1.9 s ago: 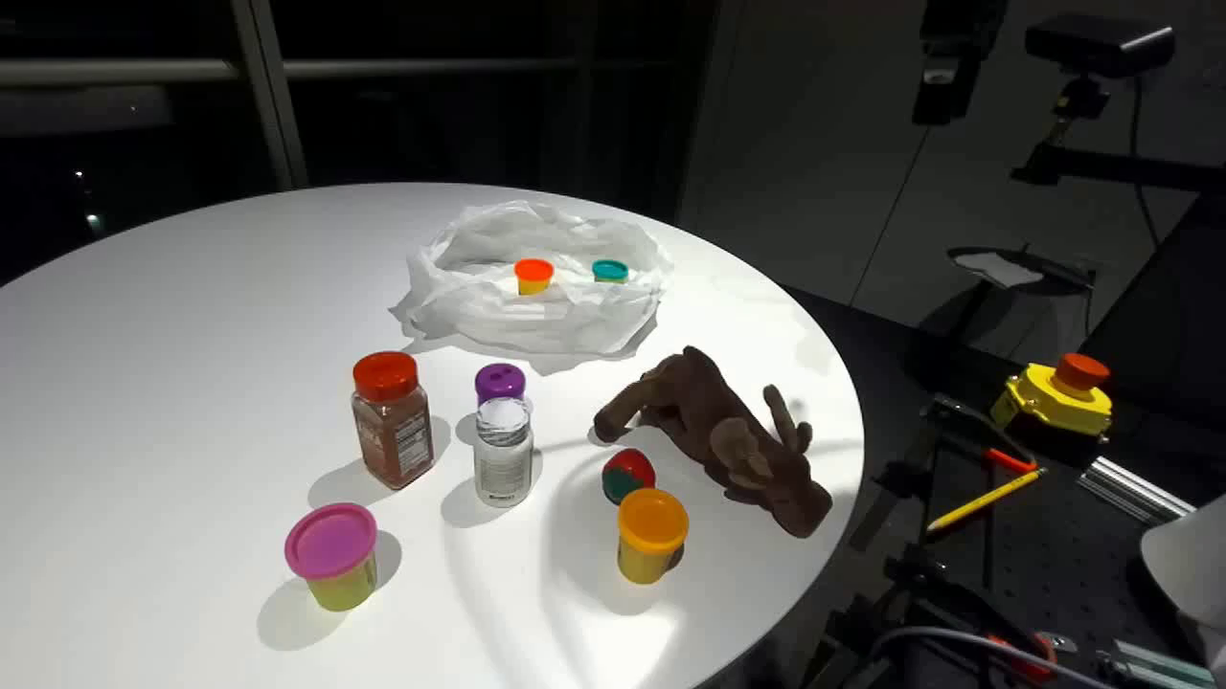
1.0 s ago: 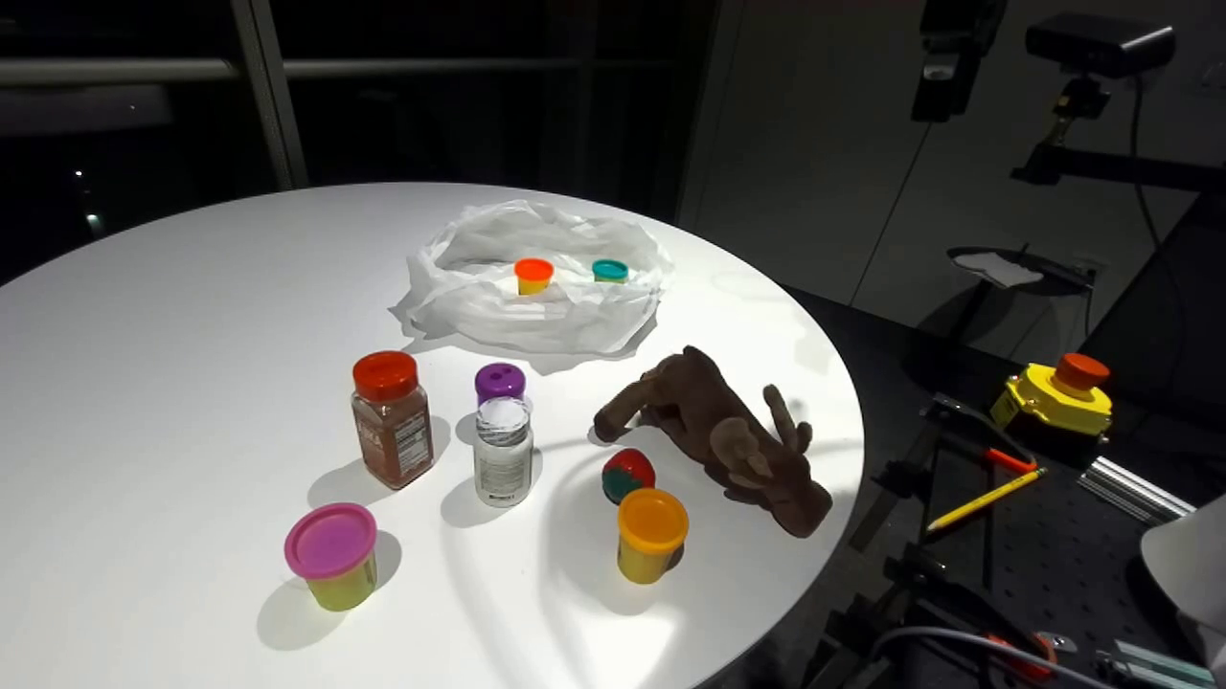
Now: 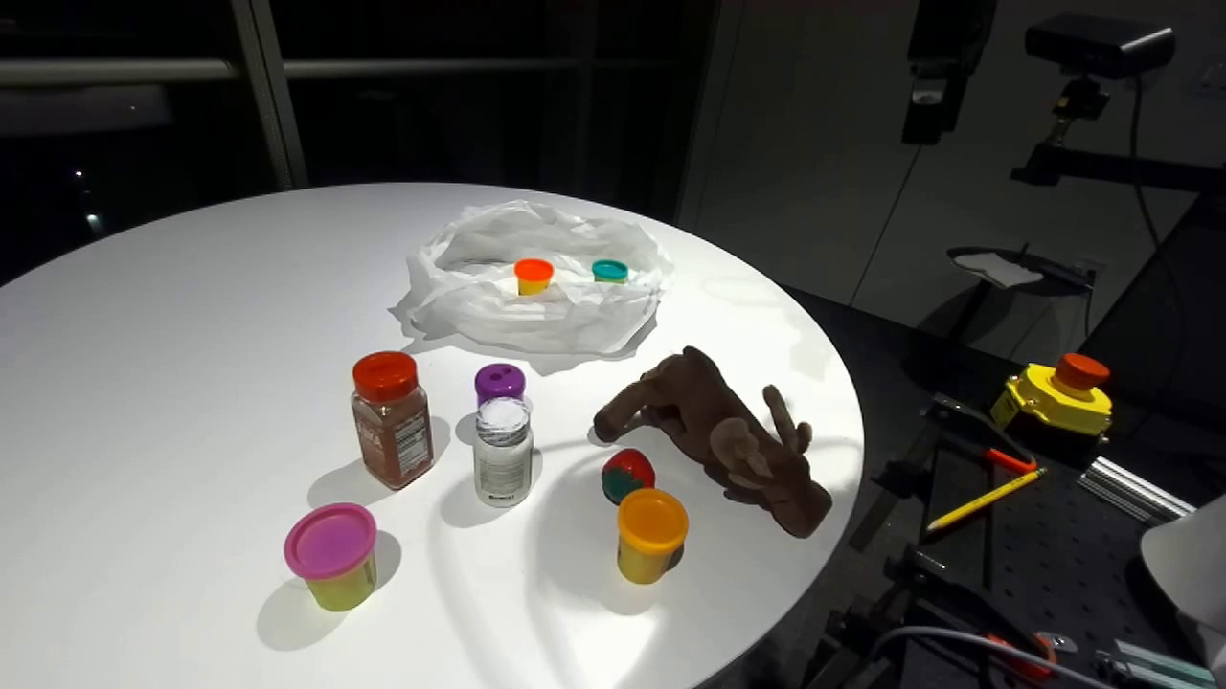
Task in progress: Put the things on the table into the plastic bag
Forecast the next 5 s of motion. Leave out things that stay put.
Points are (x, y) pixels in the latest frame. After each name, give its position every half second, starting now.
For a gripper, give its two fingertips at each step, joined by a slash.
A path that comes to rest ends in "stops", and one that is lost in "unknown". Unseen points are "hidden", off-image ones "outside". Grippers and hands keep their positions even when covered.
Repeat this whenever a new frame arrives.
small purple container: (500, 394) (500, 394) (500, 394) (500, 394) (500, 394) (503, 392) (514, 355) (535, 265) (555, 209) (573, 247) (592, 285)
gripper: (936, 129)/(919, 143) (787, 227)/(758, 265) (651, 278)/(600, 316) (574, 323)/(509, 359) (539, 347)/(471, 388) (531, 364)/(470, 403) (520, 366)/(482, 388) (525, 212)/(484, 230) (581, 189)/(546, 203) (601, 251)/(571, 265) (598, 276)/(562, 289)

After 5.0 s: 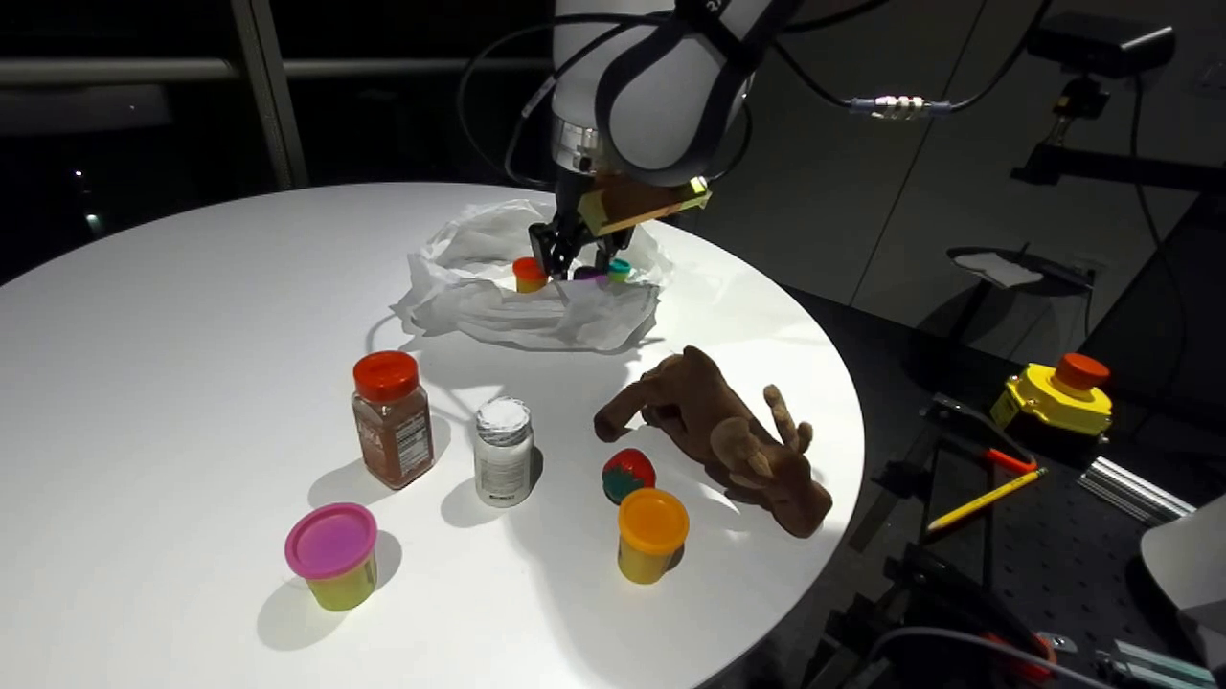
spice jar with red lid: (393, 419) (393, 419) (393, 419) (392, 419) (381, 417) (391, 412) (401, 406) (437, 332) (465, 197) (486, 186) (478, 219)
gripper: (598, 276)/(562, 289) (578, 227)/(517, 252) (512, 228)/(435, 264) (474, 335)/(400, 388) (400, 370)/(315, 436) (395, 351)/(313, 413) (405, 358)/(362, 390) (443, 288)/(401, 316) (472, 148)/(435, 171) (495, 151)/(463, 168) (489, 186)/(456, 198)

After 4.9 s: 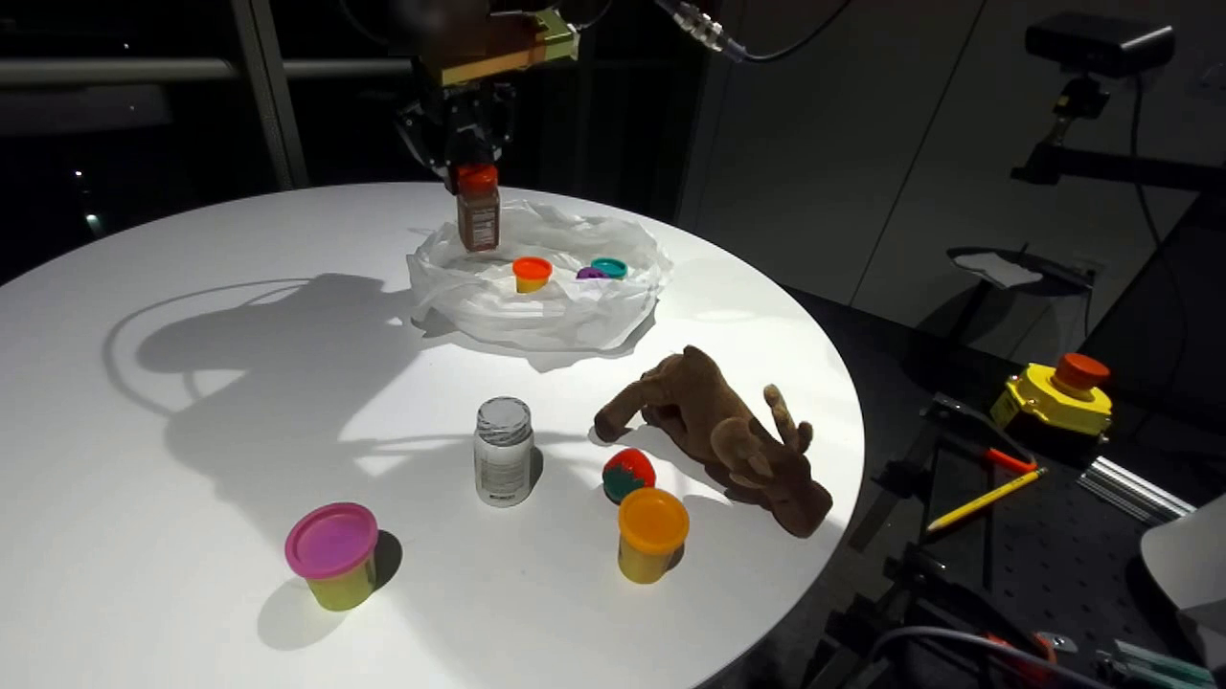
spice jar with red lid: (477, 209) (481, 246) (481, 253) (481, 253) (481, 253) hidden hidden hidden hidden hidden (481, 253)
clear bottle with white label: (504, 452) (504, 452) (504, 452) (504, 452) (504, 452) (504, 452) (504, 452) (504, 452) (506, 424) (504, 287) (521, 195)
gripper: (489, 176)/(457, 188) (494, 220)/(462, 231) (486, 185)/(422, 204) (460, 163)/(381, 195) (493, 261)/(431, 315) (516, 321)/(476, 384) (537, 359)/(509, 426) (529, 381)/(508, 447) (521, 398)/(511, 429) (513, 286)/(495, 310) (542, 130)/(516, 142)

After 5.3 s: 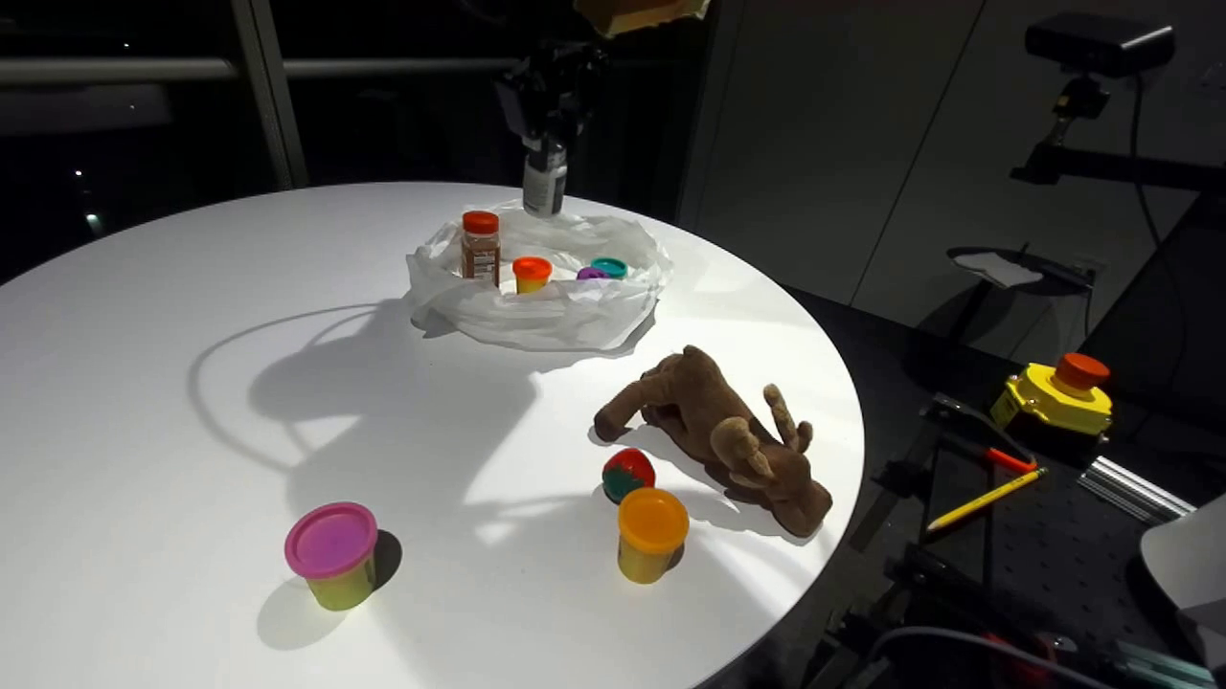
clear bottle with white label: (544, 182) (562, 230) (563, 241) stops
yellow tub with pink lid: (335, 557) (335, 557) (335, 557) (335, 557) (335, 557) (335, 557) (335, 557) (335, 555) (336, 553) (329, 528) (333, 404)
gripper: (565, 155)/(540, 167) (581, 210)/(557, 222) (581, 223)/(555, 231) (582, 219)/(534, 228) (553, 182)/(486, 197) (496, 279)/(422, 323) (432, 373)/(369, 442) (372, 436)/(303, 539) (373, 486)/(308, 605) (370, 521)/(334, 592) (355, 386)/(325, 434)

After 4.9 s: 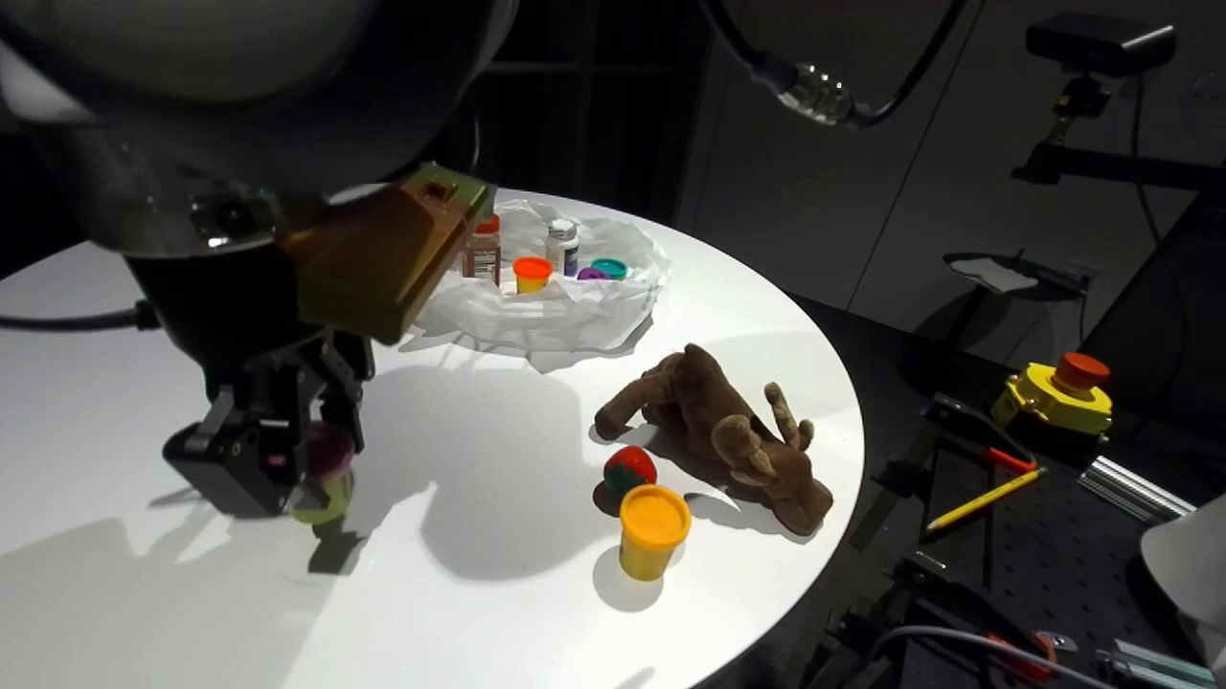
yellow tub with pink lid: (312, 473) (405, 268) (484, 220) (496, 243) (499, 270) (497, 281) stops
gripper: (348, 451)/(317, 504) (433, 224)/(409, 256) (527, 216)/(507, 239) (532, 240)/(511, 259) (517, 264)/(493, 281) (514, 282)/(489, 298) (511, 265)/(464, 292) (499, 227)/(438, 253) (540, 244)/(460, 272) (616, 336)/(531, 366) (644, 385)/(555, 408)

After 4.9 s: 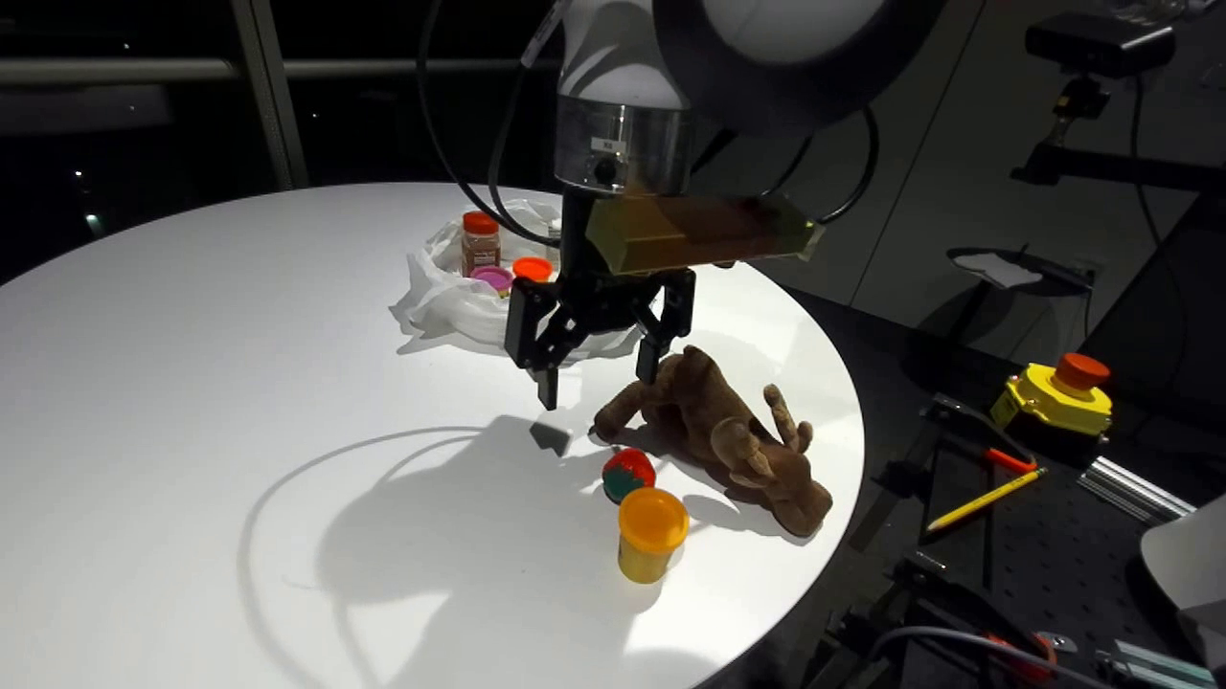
toy strawberry: (628, 477) (628, 477) (628, 477) (628, 477) (628, 477) (630, 477) (628, 477) (590, 399) (561, 193) (558, 203) (569, 217)
gripper: (640, 380)/(551, 403) (667, 414)/(578, 441) (677, 436)/(586, 463) (683, 448)/(596, 472) (679, 467)/(594, 495) (658, 487)/(613, 503) (654, 487)/(609, 503) (613, 407)/(569, 426) (583, 208)/(544, 217) (577, 202)/(545, 210) (591, 228)/(562, 239)

